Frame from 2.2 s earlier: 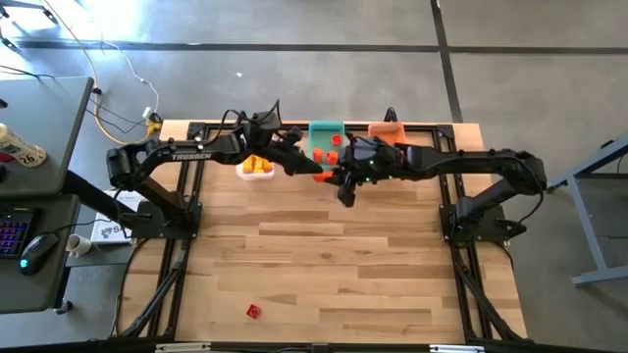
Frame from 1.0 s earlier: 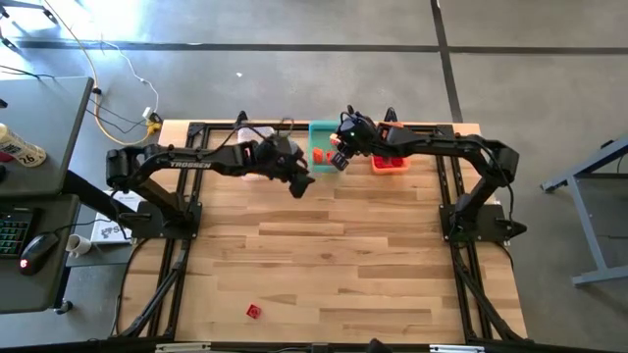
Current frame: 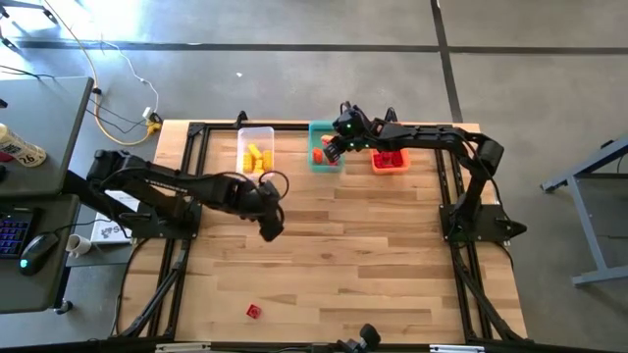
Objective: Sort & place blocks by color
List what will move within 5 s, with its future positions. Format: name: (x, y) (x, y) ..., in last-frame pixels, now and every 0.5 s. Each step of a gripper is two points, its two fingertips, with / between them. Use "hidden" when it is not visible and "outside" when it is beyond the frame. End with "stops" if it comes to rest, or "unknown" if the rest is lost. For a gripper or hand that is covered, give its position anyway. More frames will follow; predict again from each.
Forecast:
red block: (253, 311) (253, 311) (253, 311) (253, 311) (253, 311) (253, 311) hidden hidden hidden hidden (296, 241)
robot's left gripper: (272, 208)/(278, 217) (263, 222)/(268, 232) (261, 238)/(261, 250) (255, 261)/(253, 274) (247, 278)/(243, 292) (253, 289)/(247, 303) (256, 300)/(249, 314) (257, 304)/(251, 318) (259, 307)/(257, 314) (277, 283)/(275, 290) (293, 247)/(293, 253)
robot's right gripper: (329, 144)/(332, 141) (325, 143)/(332, 138) (320, 150)/(327, 145) (311, 176)/(319, 170) (310, 193)/(318, 187) (310, 197)/(319, 190) (313, 197)/(322, 190) (314, 197)/(323, 191) (314, 202)/(323, 195) (309, 221)/(315, 215) (306, 230)/(313, 224)

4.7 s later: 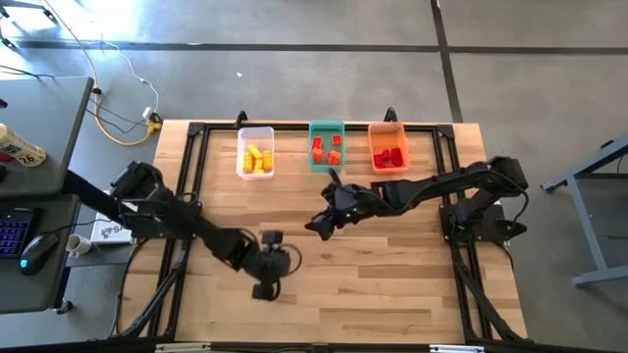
red block: hidden (296, 241) (299, 219) (306, 205) (308, 197) (310, 195) hidden hidden (377, 150) stops
robot's left gripper: (285, 268)/(284, 274) (298, 238)/(298, 245) (302, 216)/(303, 222) (312, 203)/(312, 210) (314, 193)/(314, 200) (315, 188)/(316, 201) (309, 182)/(311, 198) (307, 175)/(310, 191) (297, 149)/(302, 165) (280, 134)/(286, 148) (266, 151)/(270, 164)
robot's right gripper: (306, 226)/(312, 220) (306, 230)/(312, 223) (305, 215)/(311, 209) (305, 205)/(312, 201) (306, 197)/(311, 195) (310, 194)/(313, 193) (338, 187)/(341, 185) (368, 171)/(372, 169) (390, 149)/(394, 146) (388, 153)/(392, 151) (386, 155)/(393, 152)

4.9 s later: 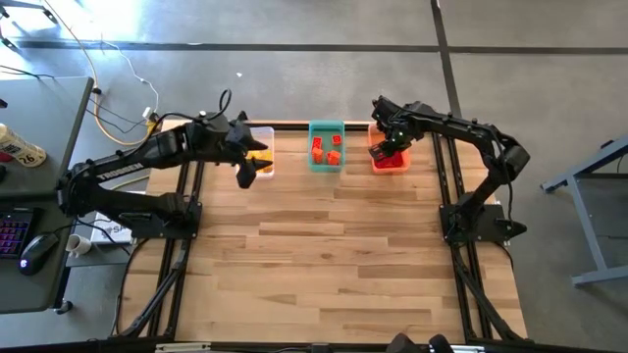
robot's left gripper: (268, 148)/(272, 162) (263, 162)/(266, 175) (253, 172)/(255, 184) (248, 180)/(248, 192) stops
robot's right gripper: (386, 155)/(393, 152) (379, 158)/(387, 155) (360, 160)/(367, 157) (337, 180)/(342, 174) (342, 185)/(345, 178) (384, 164)/(387, 154) (407, 168)/(410, 158) (401, 186)/(402, 177) (395, 198)/(396, 190) (394, 200)/(395, 192) (393, 202)/(393, 195)

